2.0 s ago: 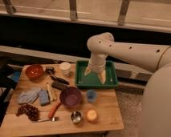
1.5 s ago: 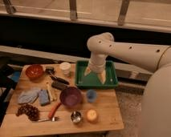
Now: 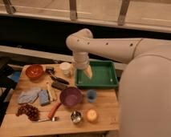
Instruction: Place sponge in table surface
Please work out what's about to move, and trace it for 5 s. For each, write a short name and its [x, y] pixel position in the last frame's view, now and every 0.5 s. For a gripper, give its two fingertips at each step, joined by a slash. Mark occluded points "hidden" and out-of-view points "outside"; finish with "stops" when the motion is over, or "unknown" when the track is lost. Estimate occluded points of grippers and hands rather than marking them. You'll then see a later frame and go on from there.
robot's right gripper: [76, 74]/[93, 78] [61, 73]/[79, 74] [60, 74]/[77, 75] [49, 74]/[67, 76] [43, 77]/[61, 78] [41, 79]/[59, 80] [35, 84]/[53, 84] [28, 88]/[47, 89] [28, 89]/[46, 89] [29, 91]/[47, 92] [33, 91]/[50, 93]

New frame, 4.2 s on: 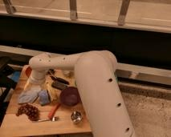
blue sponge: [44, 97] [44, 97] [44, 97] [44, 97] [44, 97] [44, 97] [44, 97] [44, 97] [42, 98] [40, 95] [39, 88]
yellow banana: [51, 92] [51, 92] [51, 92] [51, 92] [52, 92] [52, 92] [53, 92] [53, 92] [52, 92] [50, 90] [50, 86]
robot's right gripper: [28, 89]/[46, 90] [30, 91]/[48, 92] [34, 91]/[51, 93] [33, 90]/[50, 92] [31, 90]/[48, 91] [32, 92]/[50, 94] [35, 93]/[52, 95] [37, 95]/[51, 96] [42, 96]/[45, 96] [43, 94]/[44, 94] [41, 86]/[43, 86]

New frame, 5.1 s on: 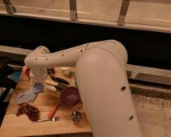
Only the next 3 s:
blue sponge: [38, 86] [41, 85] [42, 86] [43, 89] [45, 92] [45, 94] [45, 95]
yellow banana: [50, 85] [53, 84] [53, 86] [53, 88] [54, 90] stops
robot's right gripper: [42, 84]/[43, 84] [45, 82]/[46, 82] [45, 84]/[47, 84] [46, 87]/[48, 87] [42, 89]/[55, 92] [41, 90]/[55, 93] [39, 90]/[53, 93]

